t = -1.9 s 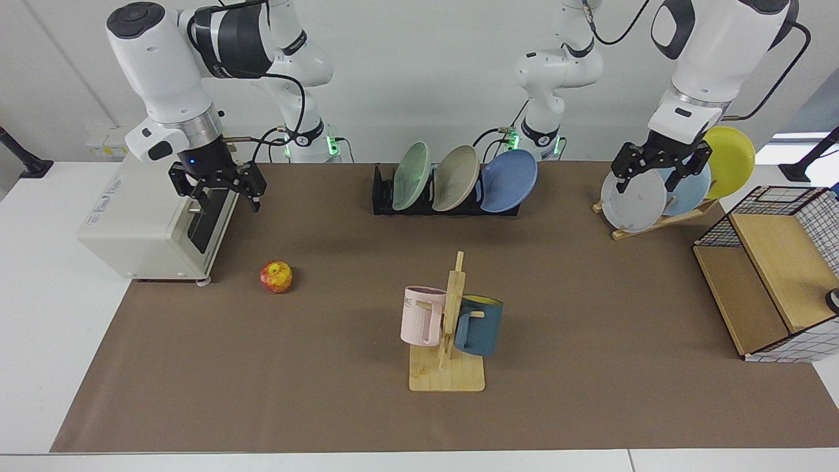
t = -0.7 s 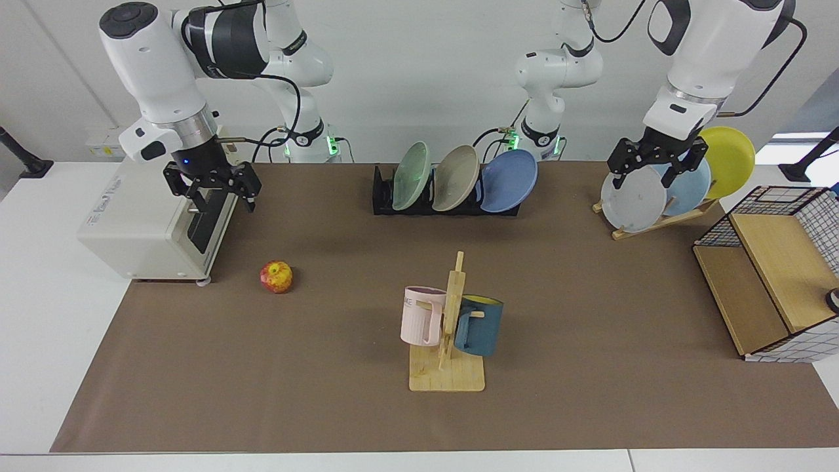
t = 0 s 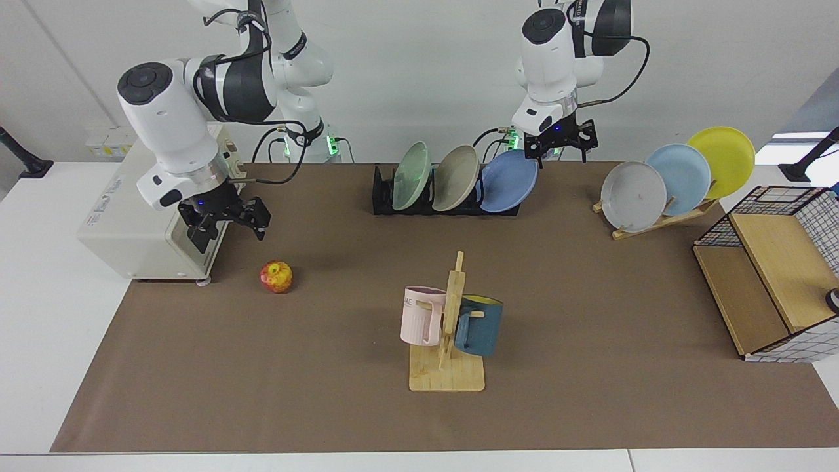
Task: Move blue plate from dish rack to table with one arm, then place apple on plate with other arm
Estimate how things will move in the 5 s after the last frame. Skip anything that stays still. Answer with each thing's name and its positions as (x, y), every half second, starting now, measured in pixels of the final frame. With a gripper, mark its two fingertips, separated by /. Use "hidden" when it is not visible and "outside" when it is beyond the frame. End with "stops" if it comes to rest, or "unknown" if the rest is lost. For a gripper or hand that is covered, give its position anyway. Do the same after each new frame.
blue plate: (507, 181) (507, 181) (507, 181) (507, 181) (506, 181) (513, 183) (537, 203) (521, 226) (471, 244) (441, 252) (430, 252)
red-yellow apple: (275, 277) (275, 277) (275, 277) (275, 277) (275, 277) (275, 277) (275, 277) (271, 279) (263, 274) (258, 269) (258, 265)
robot's left gripper: (543, 168)/(582, 162) (530, 170)/(566, 163) (520, 174)/(554, 169) (518, 178)/(550, 174) (532, 179)/(536, 178) (537, 174)/(540, 173) (569, 186)/(572, 185) (561, 222)/(564, 221) (510, 237)/(513, 237) (471, 250)/(474, 250) (462, 249)/(465, 249)
robot's right gripper: (217, 235)/(260, 235) (236, 269)/(278, 268) (245, 280)/(284, 280) (253, 284)/(290, 284) (258, 285)/(294, 284) (261, 283)/(295, 282) (265, 283)/(292, 283) (261, 286)/(289, 285) (251, 279)/(281, 278) (246, 273)/(278, 272) (245, 271)/(277, 271)

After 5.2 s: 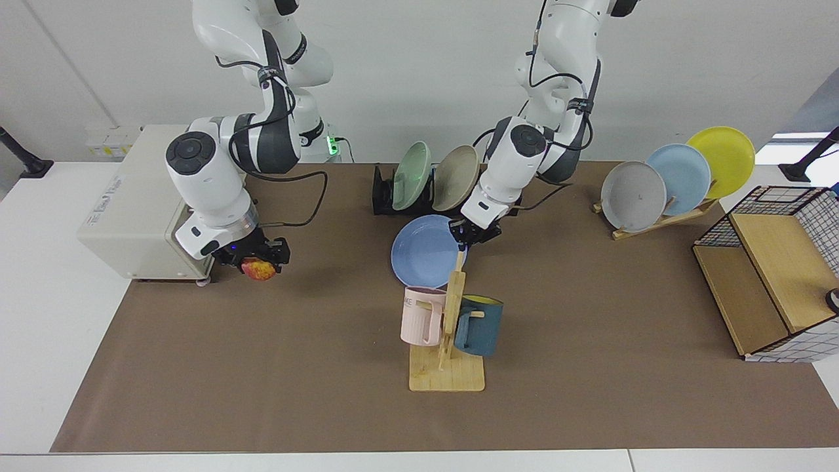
red-yellow apple: (258, 265) (265, 264) (286, 260) (336, 252) (384, 249) (409, 251) (422, 251) stops
robot's left gripper: (461, 249)/(464, 249) (454, 249)/(479, 249) (497, 253)/(531, 250) (561, 217)/(601, 218) (625, 183)/(668, 185) (630, 174)/(674, 177) (613, 174)/(657, 179) stops
robot's right gripper: (247, 271)/(278, 270) (251, 269)/(283, 268) (271, 266)/(303, 266) (323, 255)/(353, 257) (370, 252)/(399, 256) (399, 255)/(426, 259) (414, 253)/(440, 257) (409, 254)/(442, 259) (360, 255)/(397, 260) (258, 267)/(301, 266) (209, 228)/(257, 225)

